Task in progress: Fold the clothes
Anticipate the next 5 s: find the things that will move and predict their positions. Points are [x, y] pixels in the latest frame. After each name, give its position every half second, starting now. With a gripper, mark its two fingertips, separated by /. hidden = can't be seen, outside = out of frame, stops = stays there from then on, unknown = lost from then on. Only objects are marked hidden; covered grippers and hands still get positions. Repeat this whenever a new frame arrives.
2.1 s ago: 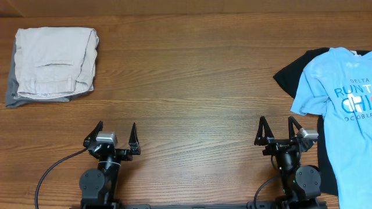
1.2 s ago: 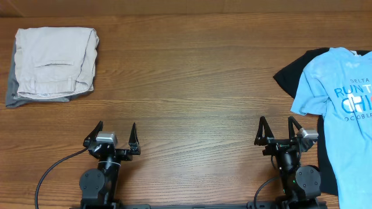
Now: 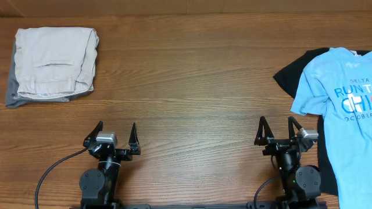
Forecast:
robot's right gripper: [261, 118]/[289, 118] [261, 118]/[289, 118] [268, 116]/[296, 115] [289, 104]/[325, 107] [279, 75]/[315, 82] [307, 72]/[327, 80] [297, 90]/[313, 96] [296, 91]/[310, 96] [294, 92]/[307, 97] [297, 93]/[303, 96] [301, 95]/[301, 95]

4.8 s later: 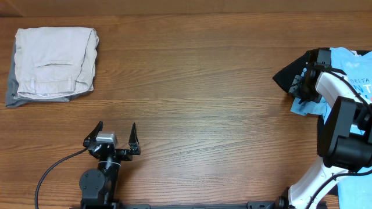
light blue printed T-shirt: [353, 122] [353, 122] [353, 122] [353, 122] [353, 122] [353, 122] [353, 122] [353, 122] [353, 122] [353, 122] [346, 120]
robot's right gripper: [300, 94]/[301, 95] [304, 88]/[304, 88] [299, 90]/[303, 92] [288, 96]/[306, 103] [271, 99]/[294, 108] [276, 94]/[297, 103] [283, 100]/[292, 104] [287, 98]/[293, 101] [291, 106]/[291, 106] [298, 75]/[298, 75] [281, 62]/[281, 62]

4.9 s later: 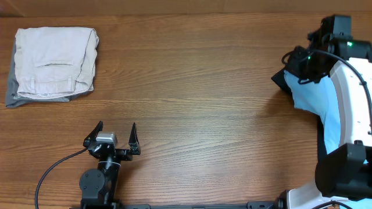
light blue printed T-shirt: [352, 120] [324, 119] [284, 117] [264, 124] [260, 125] stops
robot's left gripper: [102, 122]/[134, 124] [102, 122]/[134, 124] [102, 122]/[134, 124] [102, 122]/[134, 124] [102, 122]/[134, 124] [102, 122]/[133, 123] [114, 118]/[145, 127] [112, 67]/[146, 81] [180, 40]/[204, 56] [199, 68]/[206, 73] [201, 78]/[201, 78]
robot's right gripper: [286, 68]/[286, 68] [224, 52]/[224, 52] [157, 71]/[157, 71] [125, 97]/[126, 97] [118, 101]/[135, 95] [216, 64]/[245, 69] [273, 62]/[300, 77] [277, 62]/[304, 78] stops

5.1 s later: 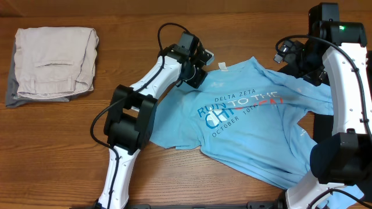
light blue printed T-shirt: [260, 125] [257, 123] [225, 111] [204, 106] stops
black T-shirt: [348, 115] [348, 115] [348, 115] [348, 115] [348, 115] [348, 115] [348, 115] [348, 115] [350, 118] [351, 121] [351, 122]
robot's left gripper: [201, 80]/[201, 80] [187, 72]/[188, 73] [147, 67]/[147, 67] [120, 65]/[129, 65] [136, 31]/[165, 30] [137, 35]/[166, 35] stops
robot's right gripper: [277, 62]/[304, 78] [277, 62]/[304, 78] [277, 62]/[304, 78] [277, 62]/[304, 78] [277, 62]/[304, 78] [282, 56]/[295, 63] [276, 73]/[276, 74] [285, 83]/[285, 83] [316, 86]/[318, 87] [340, 86]/[349, 94] [329, 50]/[329, 51]

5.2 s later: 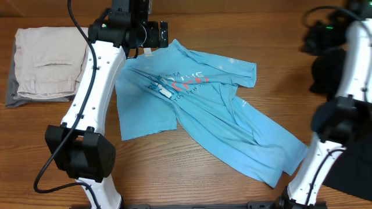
robot's right gripper: [292, 50]/[292, 50] [226, 67]/[227, 67] [228, 73]/[228, 73] [231, 56]/[232, 56] [233, 43]/[237, 44] [232, 35]/[255, 39] [218, 42]/[229, 46] [212, 54]/[220, 62] [216, 49]/[222, 58] [222, 49]/[228, 59] [217, 41]/[224, 50]

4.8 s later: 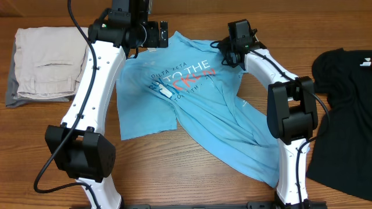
robot's right gripper: [222, 44]/[228, 53] [224, 46]/[234, 53] [232, 50]/[248, 47] [232, 53]/[241, 48] [229, 56]/[237, 50] [231, 55]/[234, 53] [233, 51]/[233, 51] [232, 53]/[234, 52] [233, 51]/[233, 51] [233, 49]/[233, 49] [232, 47]/[235, 45]

